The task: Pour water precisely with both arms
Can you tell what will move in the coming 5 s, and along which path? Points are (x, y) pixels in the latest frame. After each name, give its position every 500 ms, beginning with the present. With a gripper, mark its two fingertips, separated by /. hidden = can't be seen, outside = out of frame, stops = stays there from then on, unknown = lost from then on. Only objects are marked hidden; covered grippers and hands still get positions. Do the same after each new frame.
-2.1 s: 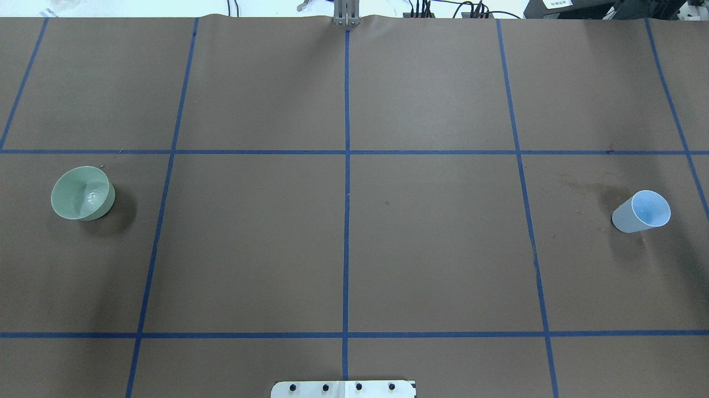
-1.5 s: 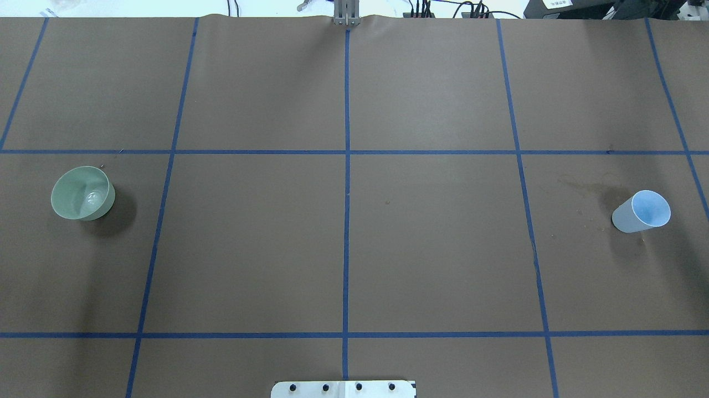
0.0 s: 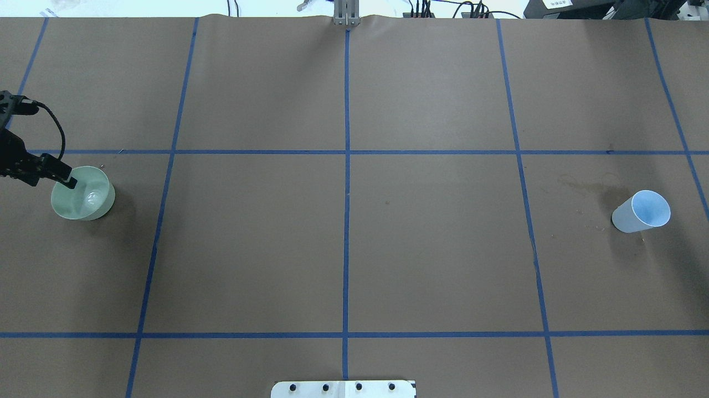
pale green bowl: (83, 193) (117, 176) (152, 159) (260, 170) (331, 185) (347, 185) stops
robot's left gripper: (35, 182)/(71, 185) (56, 195)/(73, 196) (109, 167)/(110, 167) (230, 175)/(231, 174) (307, 195)/(308, 195) (318, 192)/(319, 191) (320, 192)/(321, 192) (319, 192)/(321, 191) (315, 189)/(333, 184) (284, 169)/(312, 159) (229, 168)/(260, 154)
robot's right gripper: outside outside outside outside outside outside outside outside outside outside (689, 195)/outside

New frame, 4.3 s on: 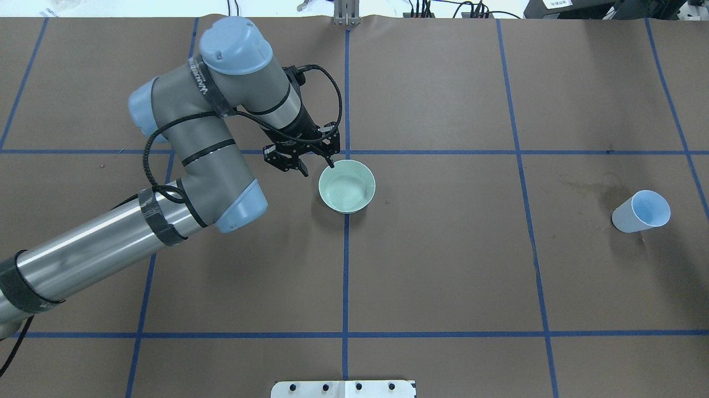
light blue cup: (641, 211) (641, 211) (641, 211) (641, 211) (641, 211) (641, 211) (641, 210) (640, 209) (640, 208) (640, 207) (612, 195)
robot's left gripper: (307, 172)/(328, 165) (240, 170)/(270, 156) (223, 166)/(254, 152) (220, 166)/(251, 152) stops
robot's right gripper: outside (690, 181)/outside (696, 210)/outside (686, 224)/outside (665, 233)/(689, 210) (645, 234)/(669, 210) (636, 229)/(660, 205) (628, 222)/(652, 200) (625, 219)/(649, 197) (621, 217)/(644, 195) (616, 211)/(634, 193)

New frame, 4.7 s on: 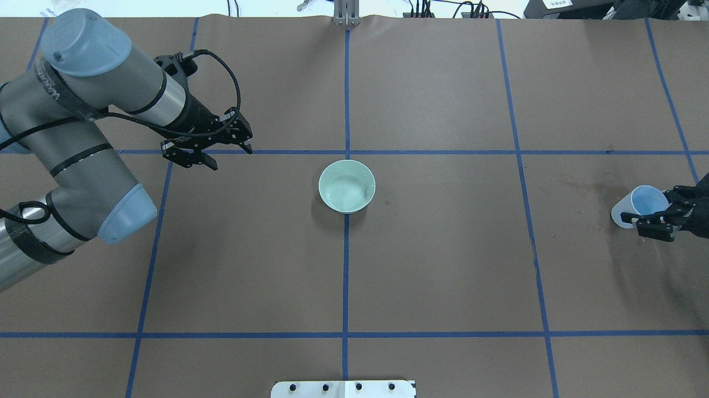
light blue cup: (640, 207) (589, 185) (537, 164) (479, 149) (431, 156) hidden (384, 169) (380, 171) (384, 171) (388, 167) (392, 164)
robot's left gripper: (217, 165)/(249, 150) (216, 164)/(248, 149) (206, 162)/(238, 149) (146, 166)/(187, 163) (111, 166)/(152, 165) (105, 168)/(146, 166) (101, 171)/(143, 168) (100, 171)/(142, 169) (100, 172)/(141, 169) stops
robot's right gripper: (621, 215)/(641, 196) (603, 200)/(620, 183) (544, 160)/(565, 145) (456, 159)/(480, 142) (390, 180)/(414, 160) (376, 188)/(394, 163) (372, 184)/(383, 155) (370, 185)/(375, 155) (377, 185)/(377, 154) (385, 181)/(383, 149) (389, 178)/(385, 147)

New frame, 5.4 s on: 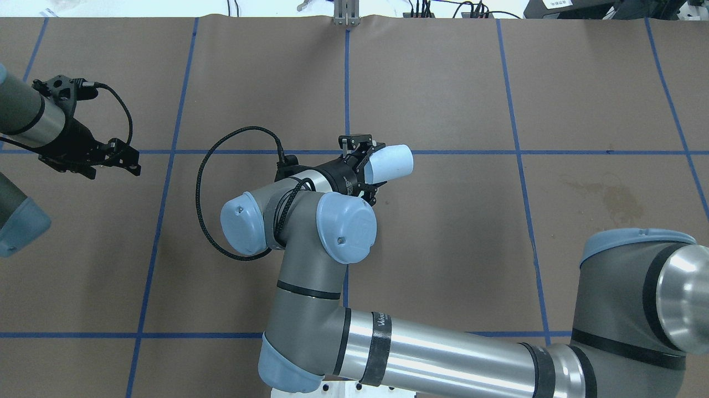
light blue cup: (388, 165) (409, 178) (491, 180) (581, 182) (644, 188) (648, 185) (642, 184) (638, 185) (635, 188) stops
robot's left gripper: (95, 174)/(137, 172) (94, 172)/(136, 170) (97, 169)/(139, 167) (96, 169)/(139, 167) (98, 169)/(140, 165) (100, 169)/(142, 164) (100, 169)/(143, 163) (100, 168)/(143, 163) (100, 168)/(143, 163) (103, 169)/(145, 163) (157, 166)/(198, 157)
robot's right gripper: (383, 178)/(381, 146) (389, 189)/(402, 162) (455, 187)/(480, 169) (558, 184)/(586, 172) (628, 189)/(656, 181) (630, 186)/(658, 184) (622, 180)/(650, 179) (615, 183)/(650, 182) (613, 184)/(651, 182) (620, 184)/(658, 182) (642, 175)/(681, 175)

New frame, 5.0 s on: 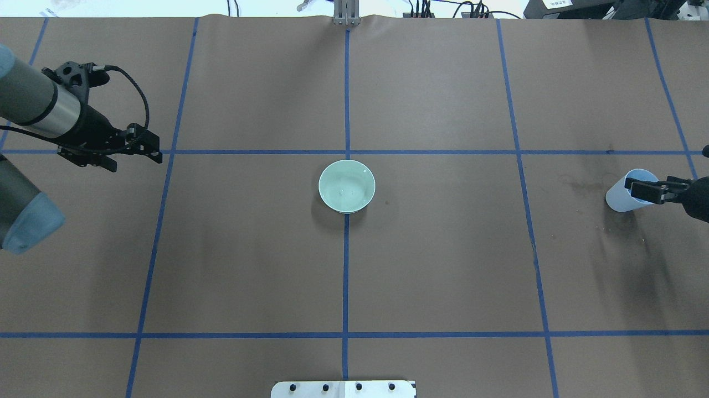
pale green bowl: (347, 187) (347, 187) (347, 187) (347, 187) (325, 179) (303, 171) (268, 168) (167, 188) (66, 209) (55, 206) (54, 206)
robot's left gripper: (158, 166)/(199, 157) (239, 176)/(279, 163) (282, 193)/(321, 185) (298, 200)/(332, 193) (312, 197)/(326, 195) (308, 176)/(309, 176) (182, 178)/(183, 178) (61, 203)/(61, 203) (30, 207)/(30, 207) (15, 197)/(23, 197) outside
robot's right gripper: (643, 175)/(681, 175) (688, 146)/outside outside outside outside outside outside outside outside outside outside

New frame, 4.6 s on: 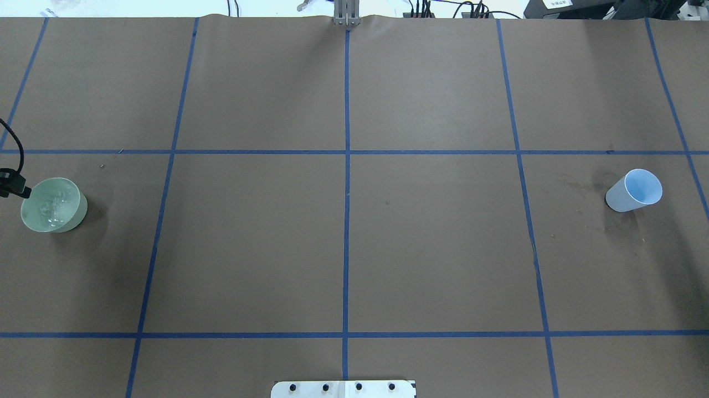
robot's left gripper: (7, 192)/(23, 192) outside outside outside outside outside outside outside outside stops

